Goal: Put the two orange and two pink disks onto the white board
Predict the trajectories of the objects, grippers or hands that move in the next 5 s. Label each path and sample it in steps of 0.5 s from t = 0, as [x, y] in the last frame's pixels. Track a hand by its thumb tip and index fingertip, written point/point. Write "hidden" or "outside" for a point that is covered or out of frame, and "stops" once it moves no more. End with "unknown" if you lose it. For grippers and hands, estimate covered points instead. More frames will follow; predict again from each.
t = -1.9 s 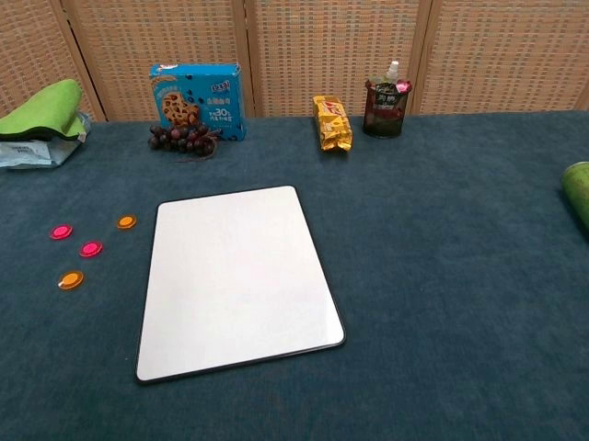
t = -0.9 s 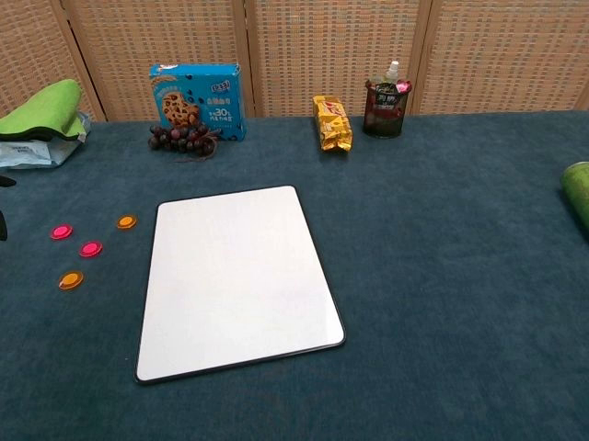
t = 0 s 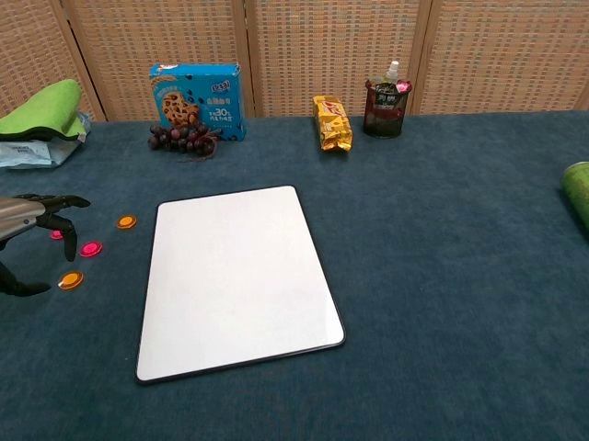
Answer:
orange disk: [71, 279] [71, 279] [75, 273] [162, 269] [203, 302] stops
orange disk: [126, 221] [126, 221] [126, 221] [126, 221] hidden [126, 221] [126, 221] [126, 221] [125, 223] [141, 209] [218, 231]
left robot hand: [49, 287]/[71, 260] [61, 294]/[80, 270] [69, 286]/[84, 263] [156, 282]/[170, 260] [171, 305]/[221, 237] [106, 213]/[126, 190] [113, 226]/[131, 205] [118, 230]/[133, 209] [119, 233]/[129, 214] [136, 218]/[146, 200] [213, 243]/[223, 223]

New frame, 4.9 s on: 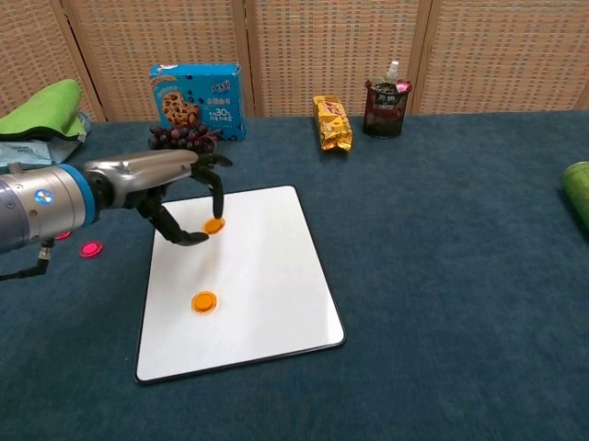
orange disk: [213, 225] [239, 257] [257, 283] [257, 291] stops
pink disk: [90, 249] hidden hidden hidden [90, 249] [90, 249] [90, 249] [99, 242] [140, 229] [201, 227] [225, 224]
left robot hand: [208, 236]/[218, 217] [233, 269]/[244, 248] [251, 294]/[263, 270] [240, 292]/[259, 264] [161, 266]/[180, 239] [98, 257]/[115, 234] [86, 260]/[98, 239] [97, 253]/[105, 234] [138, 240]/[147, 220] [200, 237]/[207, 219] [225, 235]/[231, 216]

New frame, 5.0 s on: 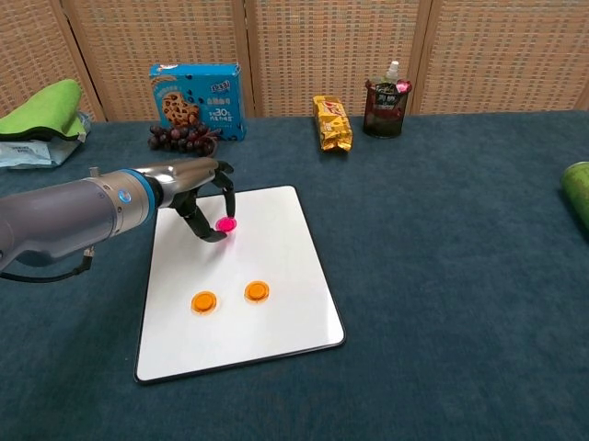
pink disk: hidden [61, 232] [61, 232] [61, 232] [61, 232] [59, 232] [125, 218] [150, 228] [170, 236] [174, 239] [176, 242]
left robot hand: [225, 235]/[231, 216] [143, 228]/[161, 196] [67, 232]/[84, 205] [40, 239]/[54, 216] [54, 243]/[66, 222] [55, 243]/[63, 224] [121, 229]/[130, 209] [146, 238]/[154, 219] [167, 247]/[174, 228] [172, 249]/[178, 229] [174, 251]/[181, 232]

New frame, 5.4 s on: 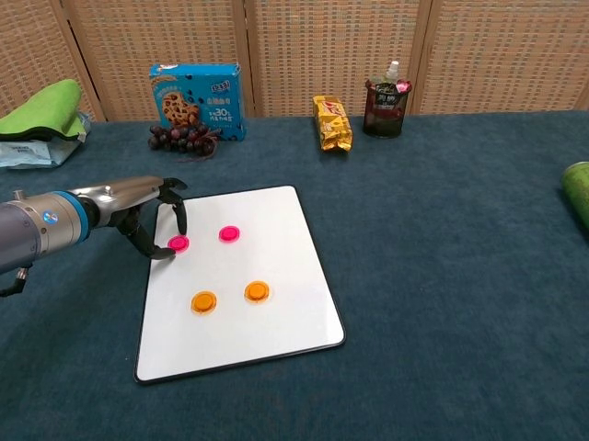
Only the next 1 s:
left robot hand: [175, 253]/[183, 233] [148, 229]/[172, 157] outside

